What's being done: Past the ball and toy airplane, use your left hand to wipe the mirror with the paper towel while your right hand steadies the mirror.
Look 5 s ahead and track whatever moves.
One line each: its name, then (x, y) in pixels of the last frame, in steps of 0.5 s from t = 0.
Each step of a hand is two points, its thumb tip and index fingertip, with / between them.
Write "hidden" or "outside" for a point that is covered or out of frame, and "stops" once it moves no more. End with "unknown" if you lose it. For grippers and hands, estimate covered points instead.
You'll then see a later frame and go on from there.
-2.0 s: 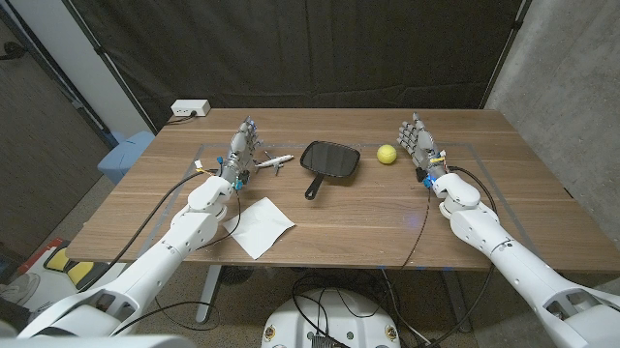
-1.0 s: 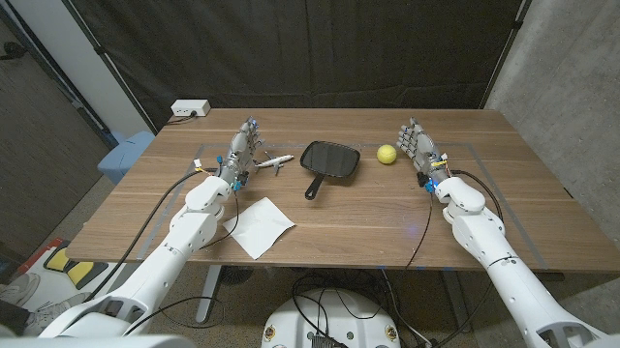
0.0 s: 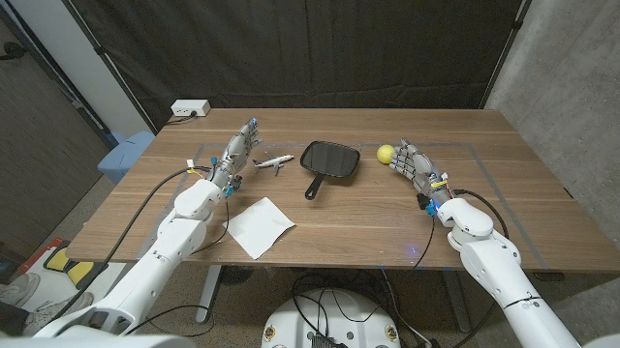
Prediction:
left robot hand: (262, 140)/(255, 119) (259, 139)/(257, 118) (262, 137)/(261, 120) (266, 134)/(265, 121) (269, 140)/(271, 128) (272, 154)/(273, 138) (267, 171)/(269, 152) (262, 190)/(268, 165) (260, 206)/(270, 176) stops
right robot hand: (403, 139)/(394, 148) (394, 147)/(387, 159) (383, 153)/(376, 166) (372, 159)/(365, 173) (361, 165)/(352, 180) (349, 169)/(340, 184) (337, 171)/(326, 188) (327, 172)/(317, 188) (321, 172)/(308, 190) (320, 174)/(309, 194) (312, 177)/(305, 196)

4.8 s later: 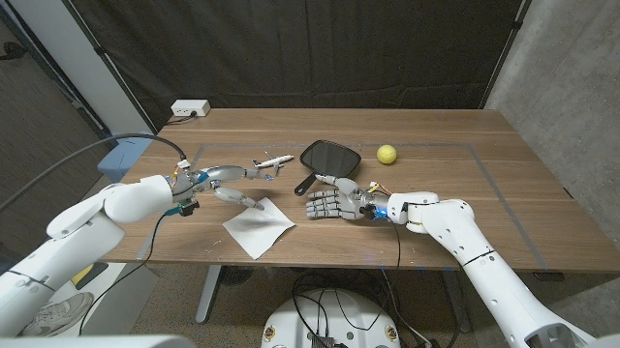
black hand mirror: (327, 161) (327, 161) (327, 161) (327, 161) (331, 157) (334, 152) (343, 150) (350, 150) stops
left robot hand: (263, 208)/(272, 178) (262, 207)/(270, 178) (261, 206)/(270, 177) (261, 204)/(269, 175) (263, 202)/(272, 175) (267, 207)/(278, 180) (271, 223)/(287, 196) (272, 231)/(288, 204) (265, 236)/(282, 208) (262, 237)/(276, 215) (262, 232)/(271, 219)
right robot hand: (317, 176)/(308, 196) (305, 178)/(299, 196) (300, 183)/(293, 194) (295, 188)/(288, 192) (303, 184)/(295, 185) (315, 177)/(306, 178) (324, 173)/(316, 175) (330, 171)/(322, 174) stops

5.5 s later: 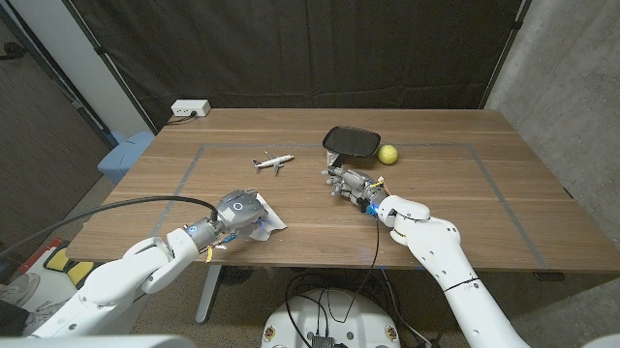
black hand mirror: (350, 146) (344, 140) (338, 133) (332, 129) (329, 127) (327, 125) stops
white paper towel: (259, 218) (262, 187) (266, 158) (269, 140) (282, 132) (296, 123) (307, 116) (310, 113) (313, 111) (316, 109) (318, 108)
left robot hand: (261, 224)/(265, 218) (262, 193)/(267, 186) (263, 164)/(268, 157) (265, 148)/(270, 141) (277, 136)/(283, 130) (290, 125)/(295, 118) (300, 116)/(306, 109) (304, 115)/(309, 108) (307, 115)/(313, 108) stops
right robot hand: (329, 169)/(322, 172) (328, 169)/(319, 172) (326, 168)/(317, 172) (322, 169)/(314, 173) stops

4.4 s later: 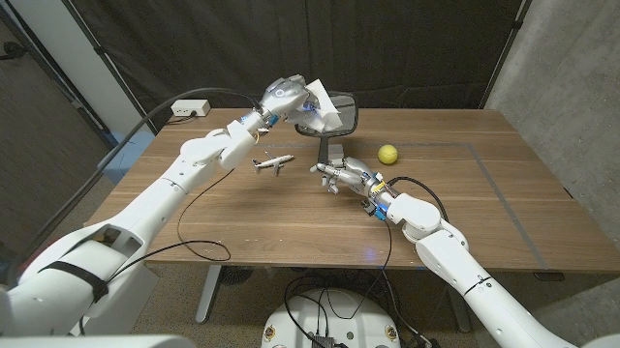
black hand mirror: (326, 121) (328, 121) (330, 122) (331, 123) (332, 124) (334, 124) (337, 121) (335, 122) (326, 127) (317, 131) (318, 136)
white paper towel: (316, 109) (317, 108) (319, 108) (320, 110) (321, 113) (320, 114) (315, 107) (308, 111) (300, 130) (293, 150) (286, 165)
left robot hand: (310, 114)/(316, 107) (312, 114)/(317, 107) (313, 114)/(319, 107) (314, 117)/(320, 109) (315, 119)/(320, 111) (315, 120)/(319, 111) (308, 111)/(314, 103) (303, 113)/(308, 106) (299, 131)/(305, 125) (295, 149)/(301, 143) (291, 163)/(297, 158)

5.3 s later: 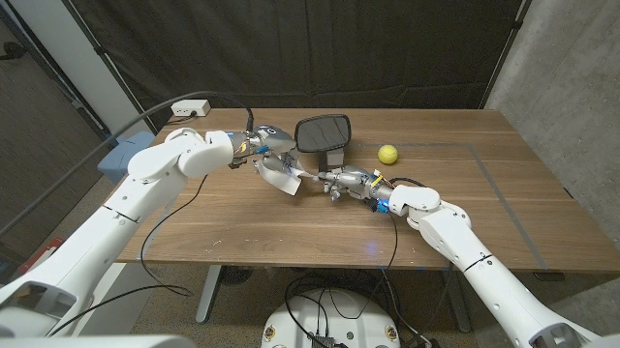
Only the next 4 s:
black hand mirror: (323, 138) (331, 145) (332, 148) stops
white paper towel: (282, 173) (278, 185) (279, 194) stops
left robot hand: (288, 171)/(294, 165) (281, 182)/(289, 177) (278, 196)/(288, 187) (281, 193)/(289, 182) (284, 188)/(291, 174) (287, 182)/(293, 166) (287, 179)/(294, 163) (286, 175)/(293, 158) (285, 171)/(292, 154)
right robot hand: (320, 175)/(313, 179) (324, 178)/(318, 182) (325, 179)/(320, 184) (334, 171)/(323, 181) (344, 161)/(326, 179) (353, 152)/(330, 176) (365, 147)/(343, 167) (378, 138)/(358, 152) (384, 132)/(366, 142)

